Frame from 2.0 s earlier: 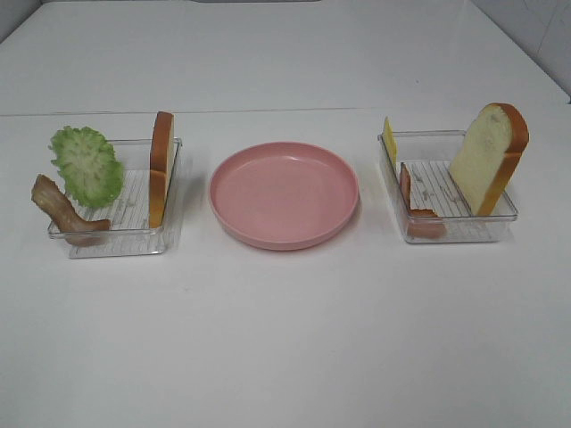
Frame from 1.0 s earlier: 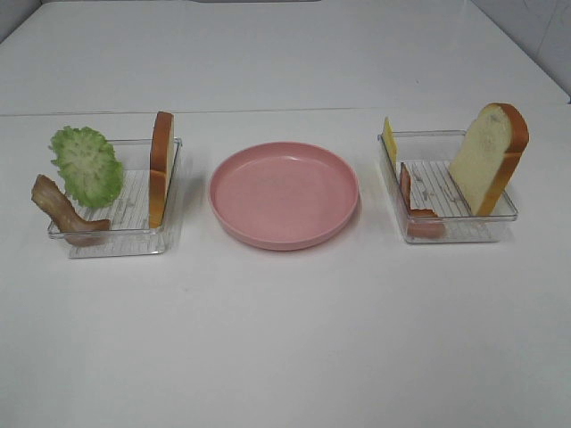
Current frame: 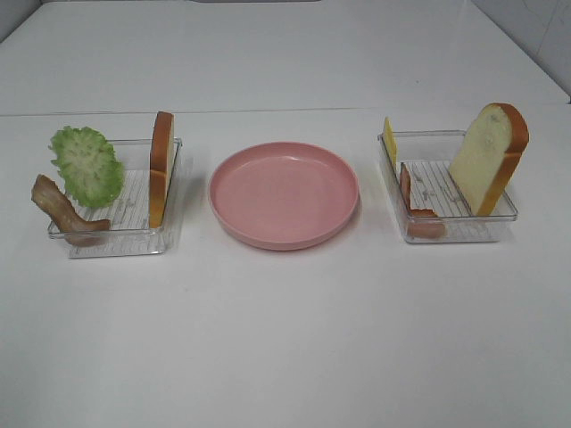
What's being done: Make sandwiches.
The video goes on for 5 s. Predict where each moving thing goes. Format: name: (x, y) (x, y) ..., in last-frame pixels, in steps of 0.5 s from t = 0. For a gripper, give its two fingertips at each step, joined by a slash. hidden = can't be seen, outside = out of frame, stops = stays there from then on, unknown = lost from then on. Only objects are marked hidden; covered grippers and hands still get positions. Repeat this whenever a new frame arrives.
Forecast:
slice of white bread: (161, 169) (161, 169) (161, 169) (161, 169) (161, 169) (161, 169) (161, 169) (159, 172) (156, 172) (141, 99) (206, 90)
left gripper: outside outside outside (29, 95)/(95, 95) (90, 105)/(158, 107) (120, 130)/(188, 133) (130, 148)/(191, 153) (143, 147)/(176, 152) (145, 143)/(167, 147) (124, 64)/(148, 68) (183, 59)/(208, 60)

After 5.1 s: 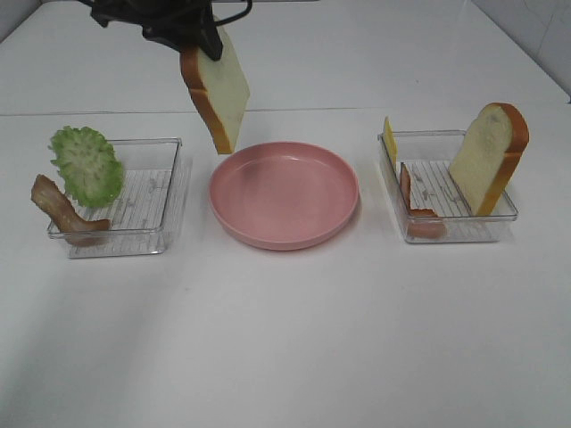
slice of white bread: (216, 89) (278, 133) (301, 157) (303, 172) (295, 181) (289, 186) (283, 193) stops
left gripper: (192, 59)/(217, 60) (251, 111)/(273, 107) (272, 138)/(294, 131) (274, 153)/(296, 145) (253, 176)/(303, 157) (239, 175)/(291, 167) (215, 141)/(270, 141) (182, 92)/(240, 100) (125, 75)/(183, 77) (60, 78)/(123, 77) (22, 105)/(87, 108)

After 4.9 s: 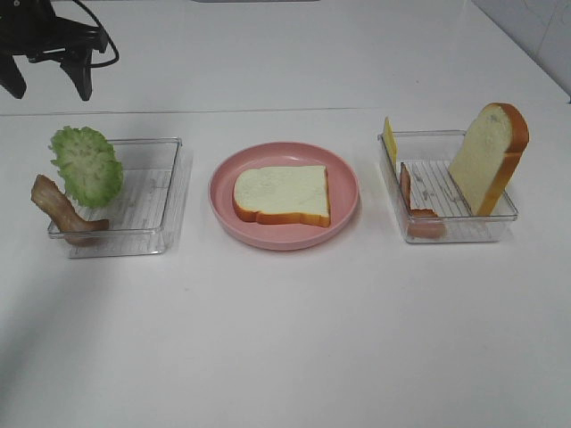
green lettuce leaf: (87, 167) (87, 167) (87, 167) (91, 168) (97, 160) (114, 130) (175, 83) (255, 73) (313, 106) (314, 155) (296, 174)
left gripper: (20, 98)/(86, 100) (37, 149)/(98, 154) (50, 153)/(102, 156) (65, 157)/(90, 160) (80, 148)/(88, 149) (101, 119)/(109, 120) (164, 73)/(171, 72) (247, 65)/(253, 63) (305, 97)/(311, 95) (311, 149)/(317, 146) (292, 170)/(298, 168)

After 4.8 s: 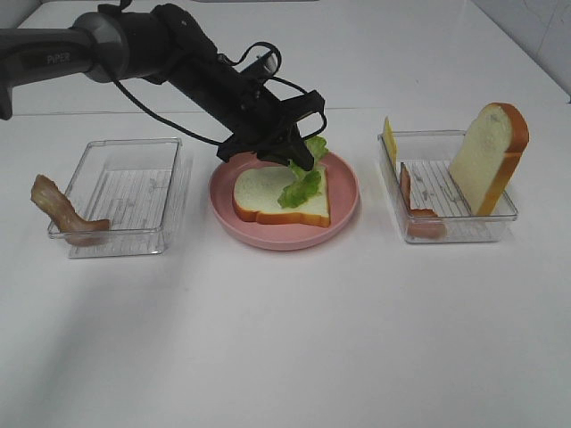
green lettuce leaf: (302, 172) (287, 178) (282, 184) (278, 188) stops
left gripper: (305, 170)/(310, 169) (273, 169)/(279, 167) (237, 155)/(265, 148) (192, 135)/(240, 124) (118, 98)/(170, 87) (59, 100)/(111, 93) (0, 103)/(51, 98) (0, 148)/(53, 142) (5, 188)/(61, 182) (20, 203)/(73, 199) (25, 205)/(72, 202)

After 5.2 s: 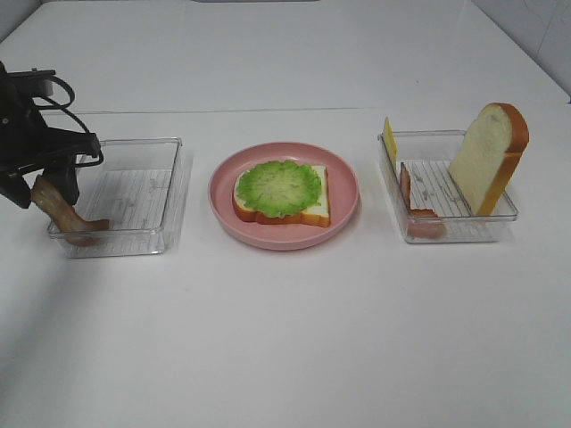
brown bacon strip: (67, 215) (68, 213) (89, 181) (110, 149) (140, 120) (229, 109) (296, 137) (309, 163) (297, 175) (287, 180) (277, 185)
left gripper: (26, 208)/(73, 204) (49, 202)/(62, 201) (71, 168)/(83, 167) (94, 134)/(103, 132) (126, 104)/(134, 101) (220, 95)/(227, 90) (294, 122)/(300, 117) (302, 149)/(308, 144) (278, 160)/(289, 152) (251, 158)/(277, 144) (225, 155)/(265, 137)

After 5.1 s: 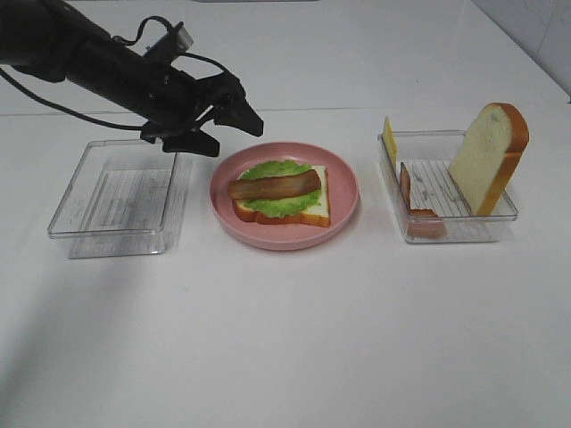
left gripper: (218, 154)/(261, 135) (119, 100)/(181, 91) (11, 55)/(92, 53) outside outside outside outside outside outside outside outside

